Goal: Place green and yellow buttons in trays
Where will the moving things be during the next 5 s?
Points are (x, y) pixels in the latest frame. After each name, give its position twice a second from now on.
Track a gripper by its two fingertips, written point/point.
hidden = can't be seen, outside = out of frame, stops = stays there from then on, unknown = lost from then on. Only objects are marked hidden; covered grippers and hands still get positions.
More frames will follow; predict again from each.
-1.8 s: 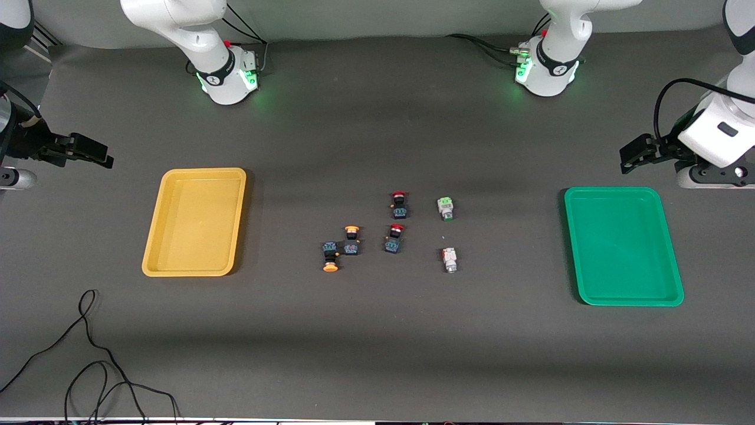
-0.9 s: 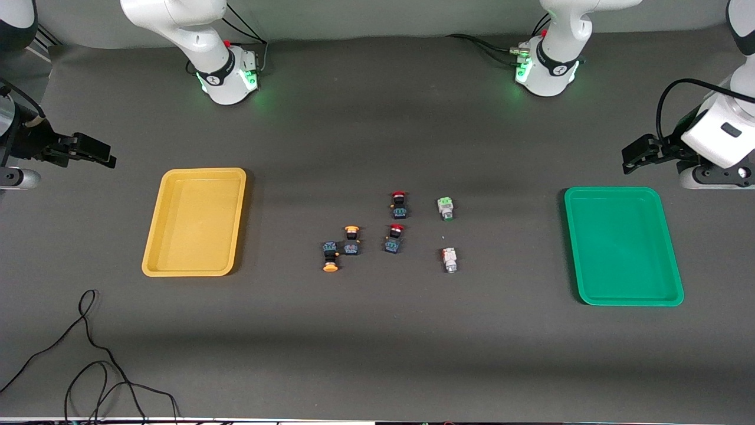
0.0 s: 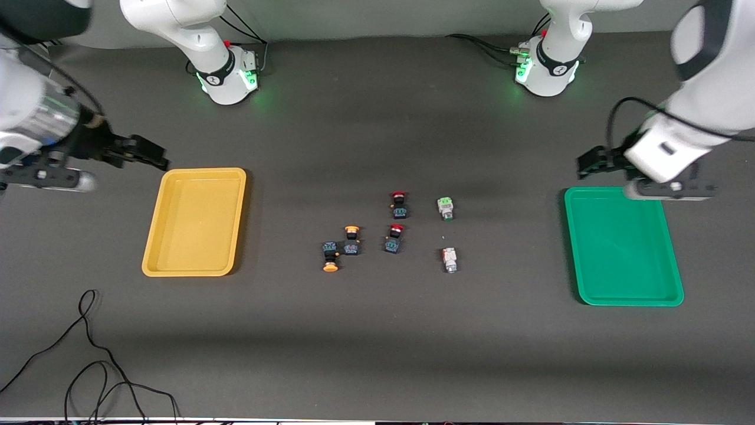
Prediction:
yellow-capped black button with blue base: (330, 256) (330, 256) (330, 256) (330, 256) (330, 256) (330, 256) (329, 253) (264, 243) (208, 234) (212, 235) (216, 236)
white button with green top: (445, 208) (445, 208) (445, 208) (445, 208) hidden hidden hidden hidden hidden hidden (600, 244)
robot's left gripper: (582, 176)/(626, 176) (476, 161)/(516, 156) (447, 165)/(483, 159) (435, 198)/(467, 192) (430, 205)/(460, 201) (433, 210)/(462, 206) (431, 206)/(449, 204) (440, 211)/(453, 209) (498, 194)/(515, 192) (610, 209)/(627, 210) (597, 238)/(611, 237)
robot's right gripper: (125, 164)/(166, 167) (230, 190)/(268, 196) (285, 220)/(319, 226) (314, 238)/(344, 241) (311, 248)/(341, 250) (311, 251)/(339, 253) (319, 255)/(333, 256) (272, 235)/(288, 237) (193, 226)/(209, 225) (202, 235)/(216, 233) (208, 235)/(223, 233)

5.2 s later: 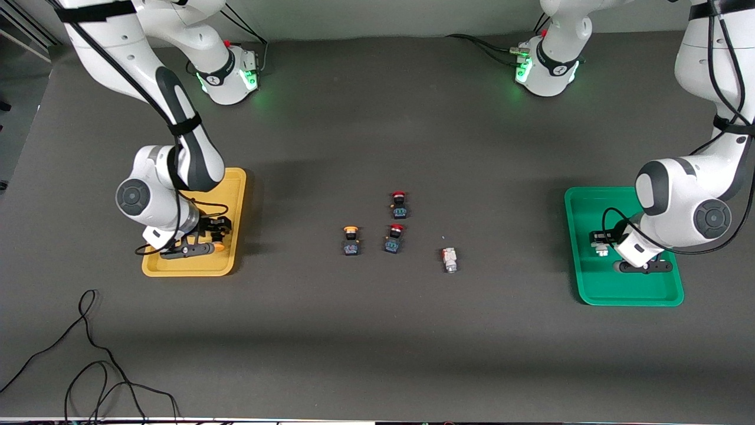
yellow-capped black button with grey base: (350, 240) (350, 240) (350, 240) (350, 240) (350, 240) (351, 240) (347, 242) (267, 223) (184, 225) (169, 235) (185, 231)
robot's left gripper: (593, 240)/(606, 240) (589, 245)/(620, 242) (603, 248)/(641, 248) (526, 243)/(563, 244) (457, 231)/(492, 227) (436, 232)/(470, 227) (432, 241)/(463, 236) (432, 246)/(459, 242) (443, 250)/(454, 248) (445, 255)/(455, 253) (491, 231)/(504, 229)
robot's right gripper: (204, 234)/(226, 231) (183, 224)/(216, 220) (241, 218)/(275, 218) (313, 231)/(346, 234) (337, 241)/(366, 244) (345, 245)/(361, 246) (343, 247)/(357, 248) (258, 227)/(275, 229) (178, 227)/(194, 227) (162, 238)/(177, 237) (181, 236)/(194, 234)

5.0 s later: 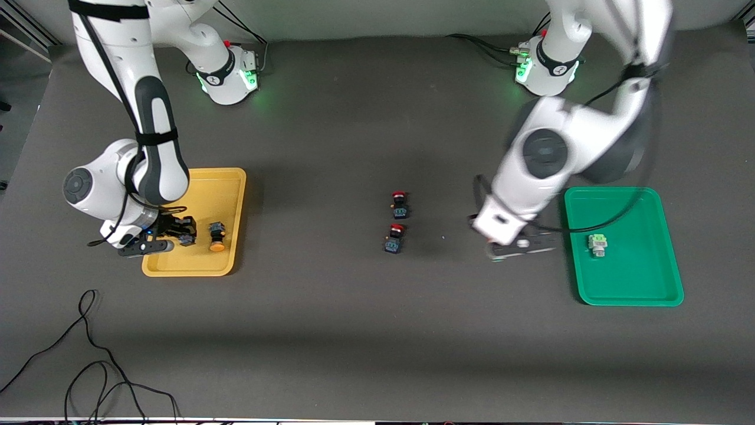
white button with orange-red tab: hidden (652, 234) (664, 233) (652, 243) (642, 250) stops
robot's left gripper: (488, 232)/(501, 230) (638, 219)/(651, 219) (659, 219)/(671, 219) (646, 231)/(656, 232) (637, 240)/(657, 239) (670, 231)/(709, 232) (702, 191)/(752, 195) (676, 157)/(733, 167) (642, 158)/(697, 170) (643, 162)/(697, 166) (639, 163)/(691, 164)
robot's right gripper: (181, 236)/(194, 234) (183, 238)/(196, 237) (174, 236)/(187, 236) (167, 235)/(191, 234) (141, 237)/(170, 235) (93, 215)/(127, 215) (33, 174)/(79, 175) (30, 171)/(78, 172) (28, 168)/(75, 169) (20, 166)/(68, 164) (20, 160)/(66, 155)

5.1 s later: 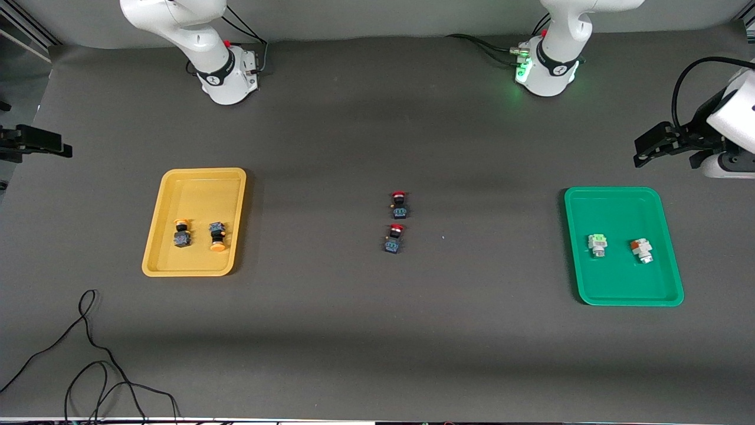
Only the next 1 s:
robot's right gripper: (23, 158)/(70, 153) (45, 155)/(90, 148) (50, 152)/(96, 145)

